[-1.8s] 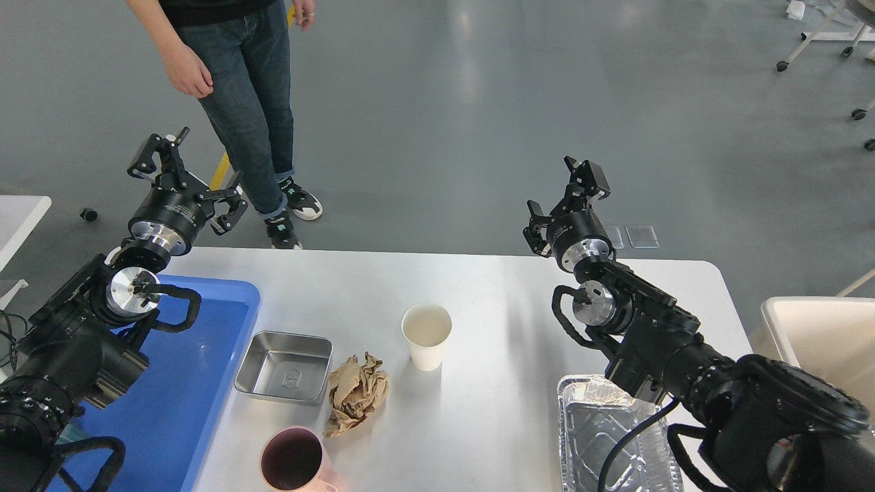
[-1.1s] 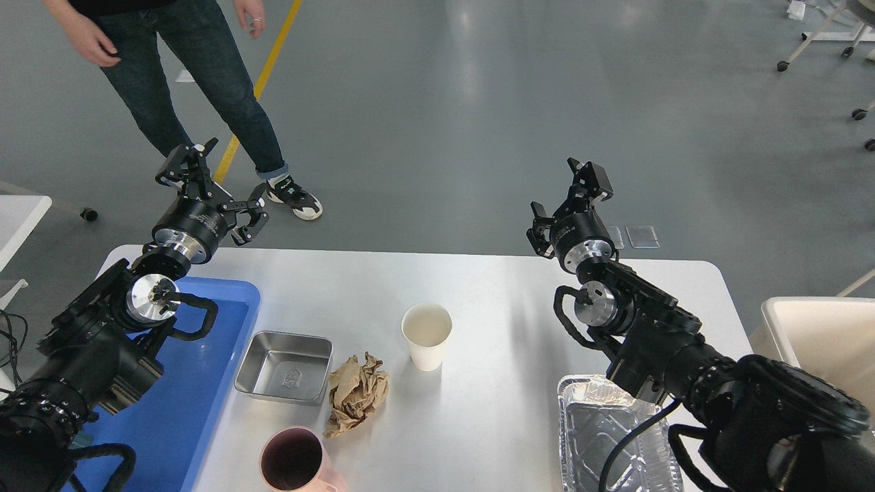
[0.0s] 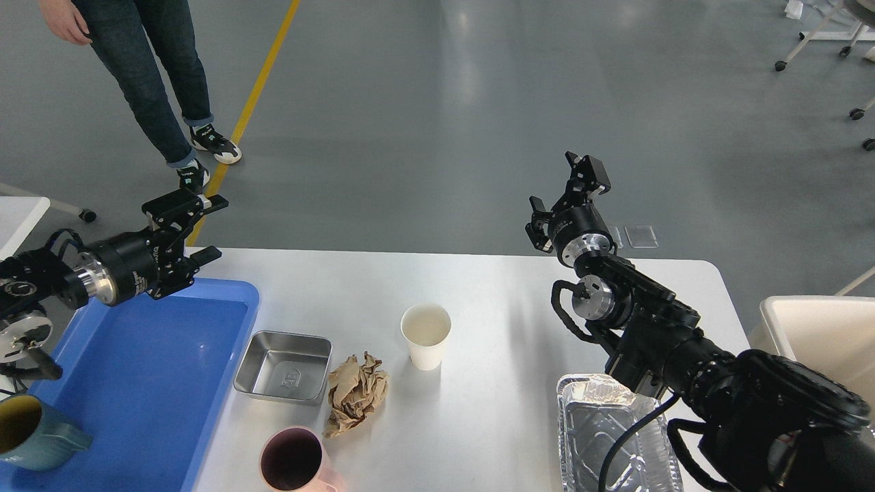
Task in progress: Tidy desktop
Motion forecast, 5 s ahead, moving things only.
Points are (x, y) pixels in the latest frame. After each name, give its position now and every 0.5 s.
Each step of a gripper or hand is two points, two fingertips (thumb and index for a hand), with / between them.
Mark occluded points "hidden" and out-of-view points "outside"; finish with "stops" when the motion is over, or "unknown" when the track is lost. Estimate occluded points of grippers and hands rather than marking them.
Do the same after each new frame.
robot's left gripper: (220, 210)/(211, 256) (88, 265)/(56, 309) outside (25, 256)/outside (45, 332)/outside (14, 376)/outside (131, 378)/(79, 401) (213, 417)/(159, 422) (262, 430)/(210, 429) (284, 437)/(234, 433) (274, 444)/(260, 441)
robot's right gripper: (566, 151)/(534, 192) (560, 143)/(530, 185) (552, 137)/(525, 181) (548, 137)/(522, 181) (544, 135)/(518, 179) (544, 135)/(518, 179) (542, 137)/(516, 181) (546, 139)/(520, 183) stops

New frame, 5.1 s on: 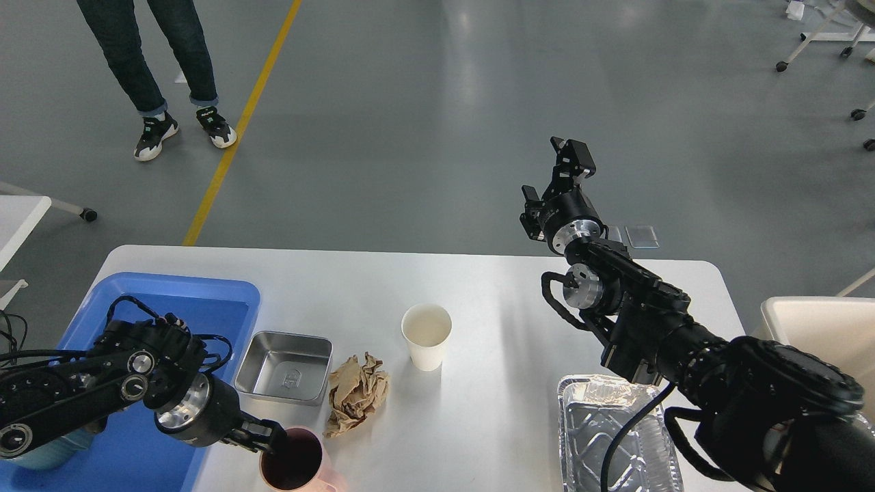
pink mug: (299, 465) (299, 451) (302, 435) (304, 343) (277, 178) (182, 173) (150, 188) (157, 230) (64, 274) (97, 318) (127, 367)
robot's left gripper: (277, 445)/(266, 442) (279, 441)/(279, 441) (282, 424)/(282, 424) (282, 353)/(282, 353) (264, 165)/(264, 165) (149, 174)/(149, 174) (135, 213)/(135, 213) (144, 250)/(144, 250) (1, 281)/(1, 281) outside (107, 375)/(107, 375)
robot's right gripper: (552, 137)/(527, 182) (560, 135)/(534, 179) (562, 134)/(536, 178) (570, 130)/(543, 174) (572, 122)/(545, 167) (570, 107)/(542, 153) stops

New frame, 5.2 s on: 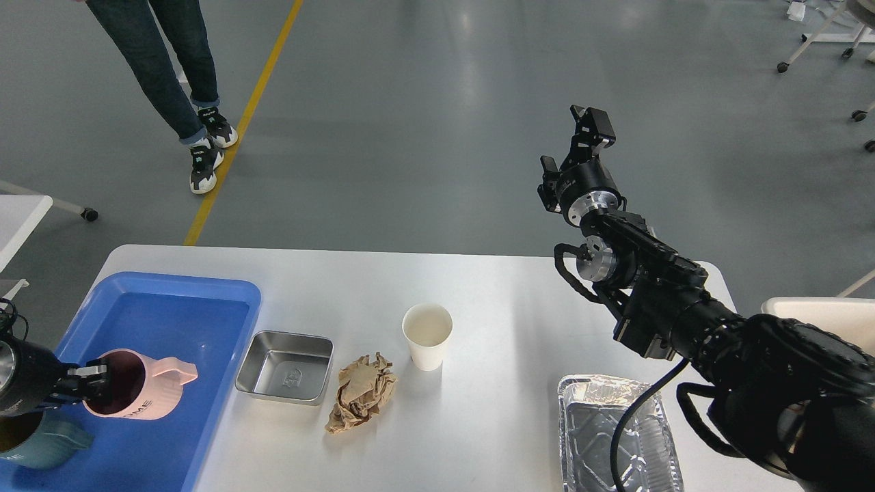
pink mug: (137, 385) (133, 427) (142, 443) stops
hand on the left: outside (87, 29)/(90, 44) (108, 26)/(106, 39) (156, 16)/(153, 29) (173, 17)/(168, 30) (176, 13)/(174, 26) (140, 18)/(138, 31) (104, 19)/(103, 30) (116, 21)/(115, 31) (119, 12)/(118, 21) (122, 3)/(121, 10)
hand on the right: outside outside outside (278, 8)/(287, 18) (295, 10)/(301, 20) (291, 6)/(296, 15) (261, 3)/(265, 10) (228, 3)/(234, 8) outside outside outside
robot's left gripper: (105, 391)/(105, 391) (99, 437)/(99, 437) (117, 447)/(101, 451) (139, 419)/(75, 441) (121, 318)/(65, 352) (183, 254)/(160, 302) (170, 151)/(185, 206) (162, 287)/(129, 330) (49, 280)/outside (68, 172)/(39, 213) (10, 131)/outside
robot's right gripper: (573, 106)/(546, 152) (573, 105)/(546, 151) (573, 105)/(546, 151) (572, 105)/(545, 151) (570, 94)/(543, 141) (567, 95)/(540, 142) (556, 95)/(530, 142) stops

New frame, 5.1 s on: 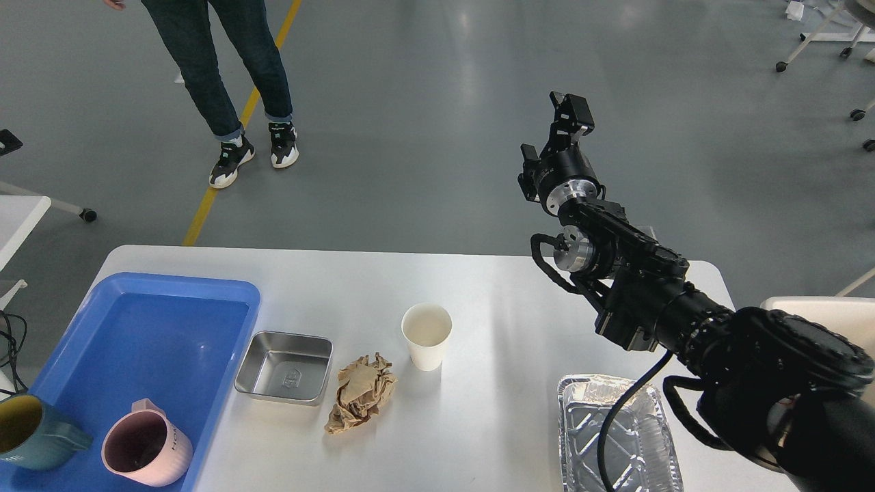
robot's left gripper: (13, 137)/outside (55, 347)/outside (24, 385)/outside (60, 353)/outside (117, 322)/(63, 346) (202, 308)/(158, 334) (244, 312)/(199, 337) (242, 333)/(193, 358) (258, 349)/(209, 374) (265, 351)/(220, 374) (255, 370)/(237, 378)
robot's right gripper: (553, 93)/(526, 140) (552, 91)/(526, 139) (556, 92)/(530, 140) (552, 92)/(526, 140) (547, 100)/(522, 147) (548, 102)/(523, 149) (550, 110)/(524, 156) (549, 113)/(524, 160) (551, 120)/(526, 165) stops

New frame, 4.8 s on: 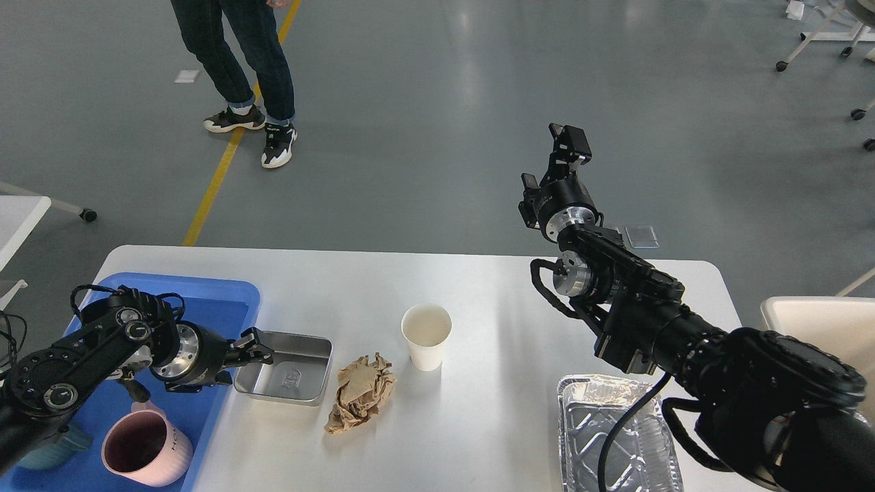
small stainless steel tray: (284, 366) (295, 364) (296, 371) (277, 329) (254, 261) (222, 193) (189, 109) (203, 226) (78, 268) (6, 223) (9, 230)
hand on the right: (268, 1)/(275, 5) (238, 13)/(248, 20) (248, 7)/(257, 14) (246, 1)/(254, 6) outside outside outside outside outside outside outside
robot's left gripper: (263, 360)/(235, 374) (258, 374)/(248, 379) (250, 389)/(250, 389) (225, 355)/(225, 355) (191, 260)/(191, 260) (184, 223)/(184, 223) (162, 152)/(162, 152) (167, 236)/(167, 236) (18, 282)/(18, 282) outside outside
robot's right gripper: (552, 124)/(527, 170) (556, 127)/(531, 172) (556, 132)/(532, 177) (557, 132)/(532, 177) (566, 123)/(541, 169) (569, 118)/(544, 163) (567, 119)/(541, 164) (570, 115)/(544, 160) (571, 116)/(545, 162) (571, 117)/(545, 163) (559, 114)/(534, 160)

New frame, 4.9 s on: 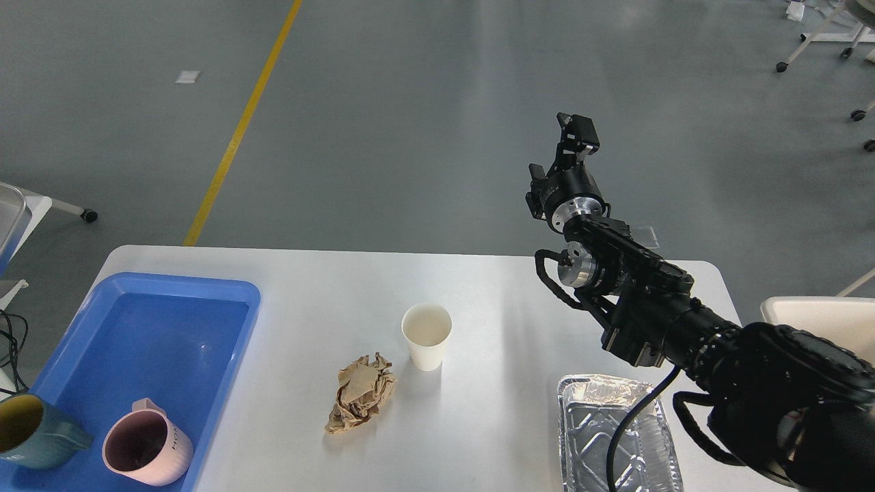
small stainless steel tray: (0, 225) (68, 262) (127, 299) (143, 321) (150, 341) (150, 346) stops
teal mug with yellow interior: (36, 432) (36, 432) (36, 432) (34, 434) (29, 438) (23, 441) stops
robot's left gripper: outside (14, 287)/(14, 287) (90, 334)/(90, 334) (112, 346)/(112, 346) (120, 367)/(95, 394) (106, 297)/(75, 345) (168, 172)/(163, 225) (171, 98)/(228, 136) (234, 153)/(290, 173) (239, 168)/(293, 188) (240, 187)/(293, 207)
robot's right gripper: (560, 113)/(535, 160) (548, 116)/(525, 163) (543, 121)/(521, 168) (538, 125)/(516, 171) (527, 121)/(505, 168) (524, 119)/(503, 166) (519, 115)/(497, 163) (514, 118)/(492, 165) (524, 125)/(502, 172) (528, 140)/(517, 186) (458, 177)/(476, 214)

